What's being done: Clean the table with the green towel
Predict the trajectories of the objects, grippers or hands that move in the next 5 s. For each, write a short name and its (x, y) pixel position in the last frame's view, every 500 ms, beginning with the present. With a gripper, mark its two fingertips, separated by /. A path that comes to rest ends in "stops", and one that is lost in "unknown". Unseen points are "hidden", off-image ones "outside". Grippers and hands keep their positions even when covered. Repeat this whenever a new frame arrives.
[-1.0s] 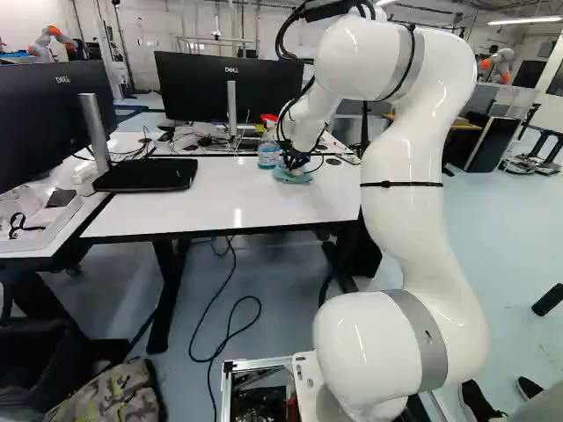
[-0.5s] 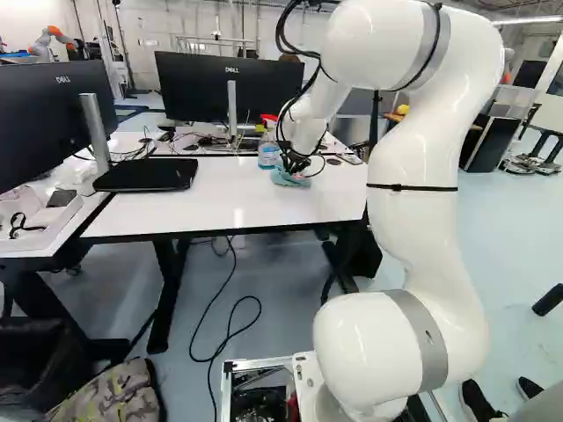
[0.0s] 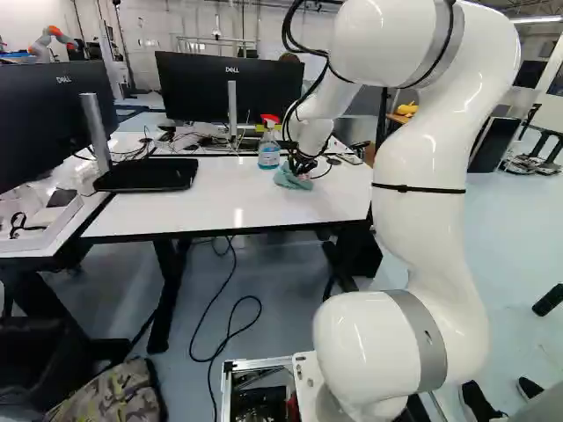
green towel: (293, 178) (290, 180) (283, 183) (280, 185) (280, 185) (288, 188) (296, 190) (301, 193) (303, 195) stops
robot's right gripper: (295, 176)/(297, 177) (289, 171)/(291, 172) (280, 173)/(283, 174) (278, 177)/(281, 178) (278, 175)/(281, 175) (287, 173)/(289, 174) (301, 176)/(303, 177) (315, 180)/(317, 181) (308, 177)/(327, 183) (296, 174)/(331, 183) (283, 176)/(318, 184)

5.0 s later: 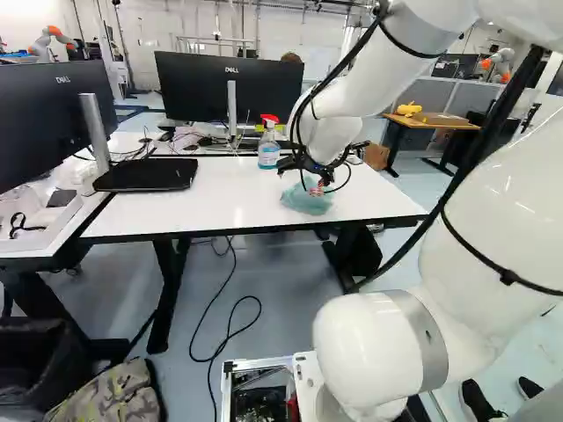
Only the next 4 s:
robot's right gripper: (283, 176)/(318, 184) (275, 177)/(310, 184) (276, 178)/(312, 184) (280, 180)/(315, 185) (284, 183)/(320, 186) (288, 187)/(325, 188) (290, 189)/(327, 189) stops

